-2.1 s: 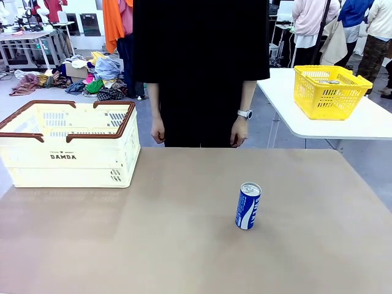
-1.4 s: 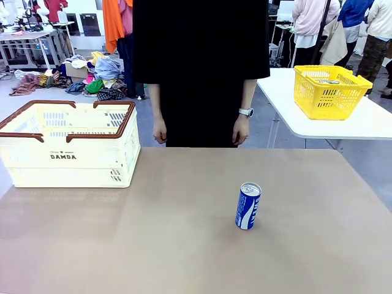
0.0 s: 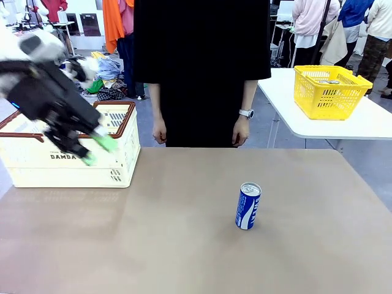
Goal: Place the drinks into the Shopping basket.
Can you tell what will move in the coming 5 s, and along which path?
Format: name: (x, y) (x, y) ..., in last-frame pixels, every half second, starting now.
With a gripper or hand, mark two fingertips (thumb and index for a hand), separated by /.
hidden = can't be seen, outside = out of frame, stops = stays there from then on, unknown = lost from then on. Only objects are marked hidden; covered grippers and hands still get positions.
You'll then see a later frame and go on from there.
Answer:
blue Pocari Sweat can: (248, 206) (248, 206) (248, 206) (248, 206) (248, 206) (248, 206) (248, 206) (248, 204) (246, 197) (244, 191) (227, 179)
robot's left gripper: (114, 151)/(97, 163) (159, 162)/(137, 172) (158, 168)/(136, 175) (229, 181)/(196, 184) (261, 183)/(223, 186) (274, 186)/(238, 188) (271, 193)/(237, 194) (266, 201)/(233, 200) (260, 204)/(233, 202) (258, 204)/(238, 202) (240, 156)/(219, 155)

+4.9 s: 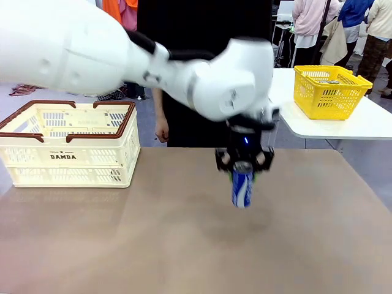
blue Pocari Sweat can: (242, 185) (168, 155) (94, 125) (67, 118) (72, 118) (89, 134) (94, 145) (98, 149) stops
robot's left gripper: (251, 176)/(231, 175) (155, 64)/(134, 64) (80, 94)/(59, 94) (75, 112)/(56, 115) (80, 114)/(61, 115) (98, 131)/(81, 130) (101, 142)/(86, 141) (106, 139)/(86, 138) (108, 134)/(83, 134) (108, 124)/(84, 125) (33, 76)/(23, 99)

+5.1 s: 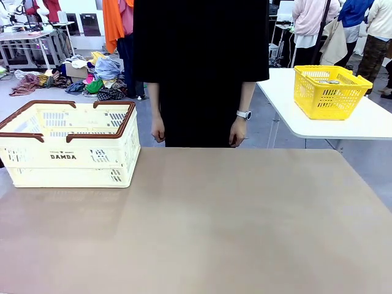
blue Pocari Sweat can: (322, 93) (322, 93) (322, 93) (322, 93) (323, 82) (324, 51) (269, 133) (198, 189) (152, 214) (144, 219) (145, 219)
human hand on the left: (163, 138)/(160, 142) (163, 138)/(160, 143) (170, 142)/(166, 146) (201, 144)/(197, 147) (224, 145)/(220, 148) (193, 144)/(189, 147) (162, 133)/(160, 138) (161, 126)/(158, 130) (162, 123)/(160, 126) (165, 131)/(163, 135) (171, 135)/(168, 139)
human hand on the right: (230, 144)/(233, 147) (230, 144)/(233, 147) (238, 136)/(241, 140) (283, 106)/(282, 112) (327, 67)/(323, 76) (326, 36)/(322, 53) (260, 126)/(276, 145) (188, 175)/(211, 196) (143, 190)/(169, 213) (207, 123)/(212, 127) (231, 134)/(234, 137)
robot's left gripper: (4, 75)/outside outside outside outside outside outside outside outside outside outside (41, 89)/(25, 113)

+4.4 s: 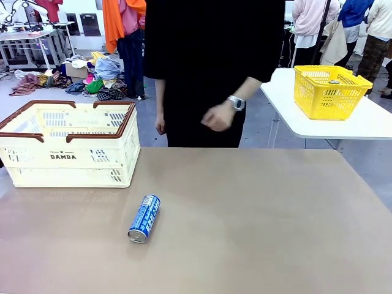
green Chilsung Cider can: (331, 94) (331, 94) (331, 94) (331, 94) (331, 94) (349, 53) (286, 122) (251, 168) (229, 200) (212, 226) (218, 231)
human hand on the left: (164, 130)/(162, 135) (169, 134)/(167, 138) (175, 137)/(173, 142) (181, 140)/(178, 145) (202, 142)/(198, 147) (187, 142)/(184, 147) (167, 137)/(165, 141) (162, 132)/(160, 137) (161, 129)/(159, 133) (160, 127)/(158, 131) (166, 130)/(164, 135)
human hand on the right: (203, 121)/(207, 125) (226, 132)/(230, 135) (249, 143)/(252, 146) (268, 125)/(271, 128) (323, 87)/(326, 92) (351, 33)/(348, 46) (280, 111)/(296, 118) (247, 152)/(267, 161) (229, 175)/(248, 190) (218, 184)/(233, 199) (232, 149)/(237, 152)
robot's left gripper: outside (22, 75)/(9, 102) (82, 155)/(56, 173) (88, 161)/(61, 180) (100, 185)/(74, 195) (147, 214)/(116, 212) (157, 215)/(127, 212) (159, 218)/(130, 215) (105, 164)/(85, 167) outside outside

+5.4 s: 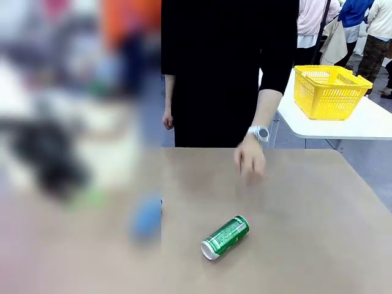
green Chilsung Cider can: (225, 238) (213, 227) (211, 226) (210, 225) (210, 225) (210, 225) (213, 227) (217, 232) (227, 242) (244, 260) (247, 264)
human hand on the left: (171, 126)/(168, 129) outside outside (171, 117)/(170, 121) (170, 117)/(168, 121) (169, 118)/(167, 122) (169, 124)/(168, 127) (175, 131)/(173, 135) (178, 137)/(175, 142) (175, 135)/(173, 139) (174, 132)/(172, 136)
human hand on the right: (238, 171)/(245, 183) (221, 208)/(232, 223) (220, 208)/(231, 225) (219, 207)/(231, 226) (221, 205)/(230, 226) (222, 194)/(228, 213) (218, 143)/(222, 147) (244, 142)/(248, 144) (243, 142)/(246, 147) (242, 191)/(252, 210) (246, 226)/(261, 252)
robot's left gripper: (89, 203)/(69, 208) (170, 208)/(141, 202) (114, 184)/(89, 185) outside outside (39, 178)/(19, 186) (109, 196)/(84, 194) (62, 164)/(40, 173) (120, 176)/(94, 177) (143, 197)/(117, 195) (127, 191)/(103, 190)

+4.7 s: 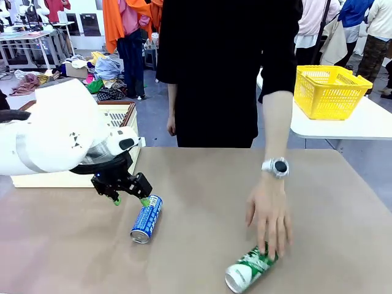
green Chilsung Cider can: (252, 268) (244, 260) (236, 252) (233, 244) (234, 224) (234, 214) (235, 214) (236, 215) (237, 216) (240, 217) (244, 220)
human hand on the left: (174, 132)/(172, 136) (174, 132)/(172, 136) (174, 132)/(173, 135) (174, 132)/(173, 135) (175, 133)/(173, 137) (175, 133)/(173, 137) (172, 130)/(170, 134) (167, 125)/(164, 129) (162, 121)/(159, 125) (161, 123)/(159, 127) (164, 129)/(162, 133)
human hand on the right: (248, 225)/(262, 253) (244, 227)/(260, 251) (240, 228)/(259, 250) (237, 224)/(255, 240) (234, 207)/(252, 222) (233, 199)/(253, 213) (234, 198)/(256, 212) (238, 196)/(258, 210) (241, 194)/(261, 210) (242, 188)/(261, 200) (242, 163)/(256, 162)
robot's left gripper: (146, 205)/(120, 202) (79, 176)/(64, 178) outside outside (55, 193)/(43, 198) (150, 240)/(125, 232) (156, 230)/(129, 224) (161, 214)/(132, 208) (158, 220)/(129, 215) (158, 224)/(130, 219) (158, 225)/(130, 220)

